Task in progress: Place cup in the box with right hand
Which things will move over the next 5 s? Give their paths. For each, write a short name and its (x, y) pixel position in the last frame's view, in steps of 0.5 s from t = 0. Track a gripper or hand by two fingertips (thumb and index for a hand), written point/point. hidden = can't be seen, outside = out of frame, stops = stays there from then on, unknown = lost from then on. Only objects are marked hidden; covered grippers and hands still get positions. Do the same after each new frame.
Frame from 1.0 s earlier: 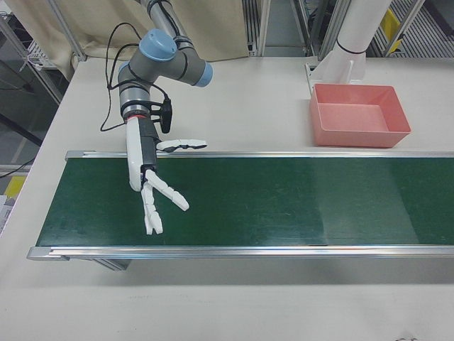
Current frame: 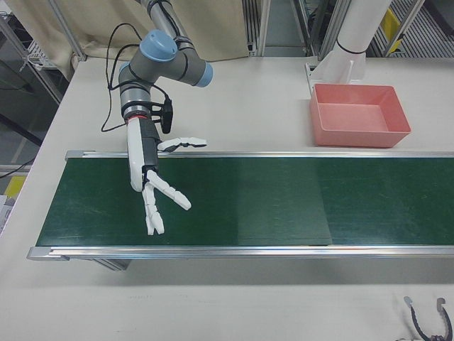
blue plastic cup: hidden hidden hidden hidden hidden hidden (415, 192) (372, 192) (328, 192) (288, 189) (248, 186)
white five-fingered robot hand: (206, 143)/(189, 207) (208, 144)/(191, 209) (210, 145)/(193, 210) (214, 146)/(200, 210) (219, 148)/(206, 213) (223, 153)/(211, 218) (227, 157)/(216, 222) (230, 159)/(220, 221) (232, 160)/(224, 220) (234, 164)/(228, 216) (235, 168)/(233, 211)
black two-finger gripper: (407, 300)/(441, 300) (400, 299)/(446, 300) (394, 299)/(450, 300) stops

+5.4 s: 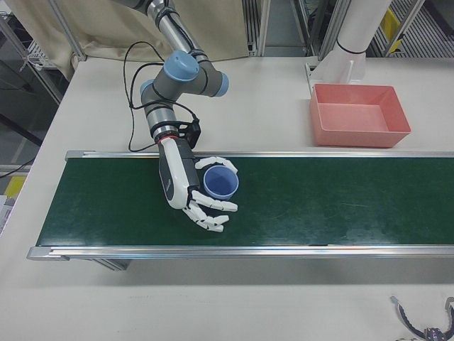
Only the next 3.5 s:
blue plastic cup: (221, 184) (250, 141) (292, 98) (362, 58) (349, 106) (342, 117) (335, 115) (331, 113)
white five-fingered robot hand: (236, 171)/(236, 208) (268, 128)/(274, 165) (308, 84)/(322, 119) (368, 38)/(393, 67) (378, 23)/(412, 59) (384, 24)/(414, 53) (334, 76)/(351, 111) (302, 109)/(311, 148)

